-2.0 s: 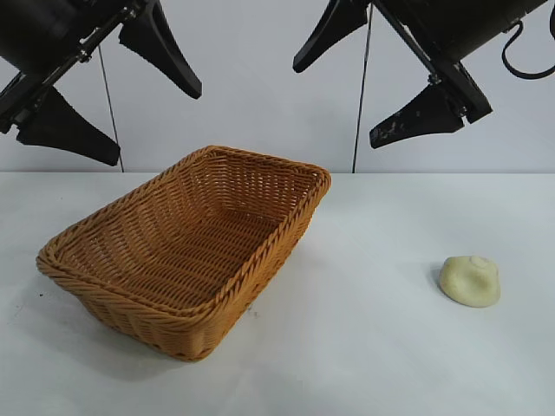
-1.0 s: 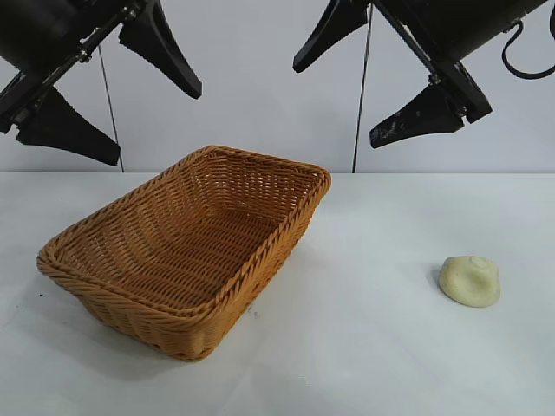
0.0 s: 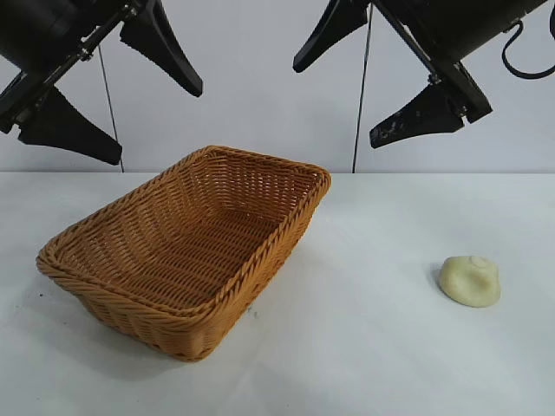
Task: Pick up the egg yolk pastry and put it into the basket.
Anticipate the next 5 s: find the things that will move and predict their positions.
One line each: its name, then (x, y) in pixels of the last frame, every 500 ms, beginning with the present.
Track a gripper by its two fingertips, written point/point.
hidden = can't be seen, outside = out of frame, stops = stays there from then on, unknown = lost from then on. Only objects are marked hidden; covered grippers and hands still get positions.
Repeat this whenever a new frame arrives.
brown wicker basket: (185, 250) (185, 250) (185, 250) (185, 250) (185, 250) (185, 250) (185, 250) (185, 250) (188, 250) (206, 250) (238, 203)
left gripper: (118, 157)/(199, 91) (97, 164)/(185, 101) (13, 187)/(132, 138) (18, 231)/(130, 156) (53, 276)/(148, 196) (51, 328)/(142, 244) (62, 338)/(143, 256) (72, 347)/(145, 269) (85, 350)/(146, 285) (109, 318)/(120, 294) (111, 246)/(126, 231)

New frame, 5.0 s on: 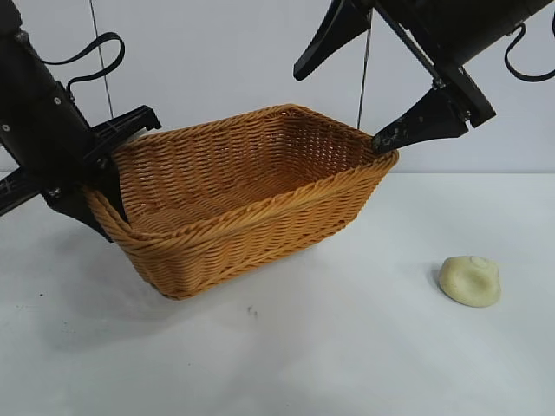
brown wicker basket: (241, 199) (268, 236) (258, 249) (251, 258) stops
left gripper: (111, 240)/(127, 225) (120, 243)/(146, 240) (118, 251)/(143, 250) (115, 256)/(146, 256) (109, 250)/(163, 244) (91, 224)/(171, 202) (52, 165)/(134, 158) outside outside outside outside

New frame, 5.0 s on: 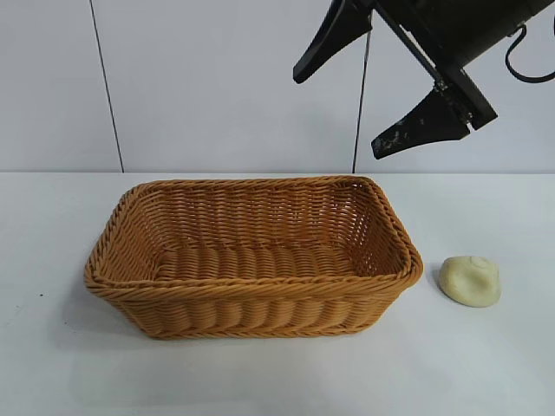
pale yellow egg yolk pastry: (469, 281) (469, 281) (469, 281) (469, 281) (469, 281) (469, 281) (470, 271) (473, 240) (482, 185) (471, 128) (349, 123)
right gripper: (297, 79)/(375, 151) (305, 87)/(387, 155) (365, 118)/(457, 154) (457, 148)/(553, 153) (447, 173)/(543, 191) (430, 239)/(523, 259) (436, 264)/(516, 277) (455, 238)/(501, 241) (475, 186)/(498, 183) (463, 128)/(487, 125) (340, 125)/(365, 120)

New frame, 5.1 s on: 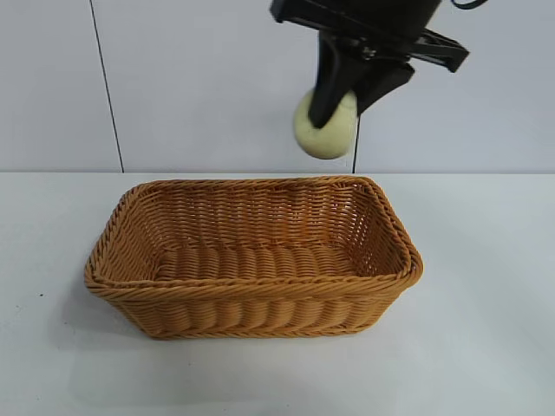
pale yellow egg yolk pastry: (325, 124) (251, 171) (254, 254) (254, 265) stops
right gripper: (317, 126)/(342, 121) (244, 174)/(265, 171) (249, 260)/(267, 254) (215, 251)/(305, 248) (241, 159)/(332, 149) (299, 116)/(387, 106) (438, 102)/(522, 100) (494, 122)/(553, 124) (532, 157)/(553, 165) outside outside

